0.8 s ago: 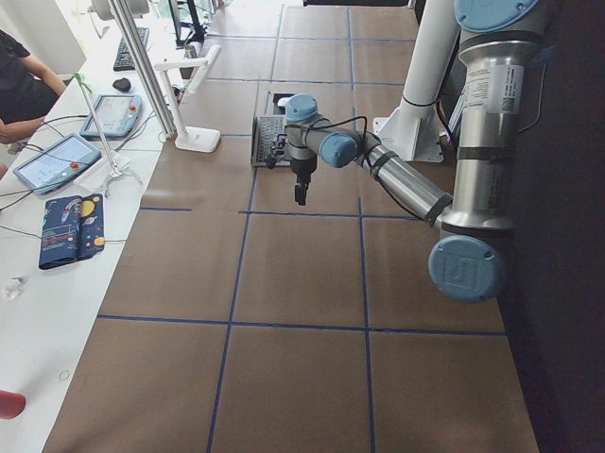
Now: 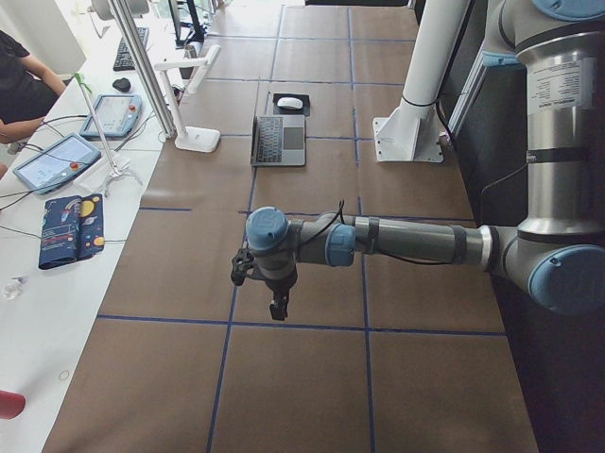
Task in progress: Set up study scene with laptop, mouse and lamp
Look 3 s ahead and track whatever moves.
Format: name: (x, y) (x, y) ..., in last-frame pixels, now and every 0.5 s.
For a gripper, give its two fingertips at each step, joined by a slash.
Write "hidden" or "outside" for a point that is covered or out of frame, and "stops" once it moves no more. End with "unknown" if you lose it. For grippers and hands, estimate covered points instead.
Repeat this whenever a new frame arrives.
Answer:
robot's left gripper: (285, 333)/(290, 299) (288, 348)/(292, 312) (284, 338)/(286, 303) (284, 337)/(287, 302) stops

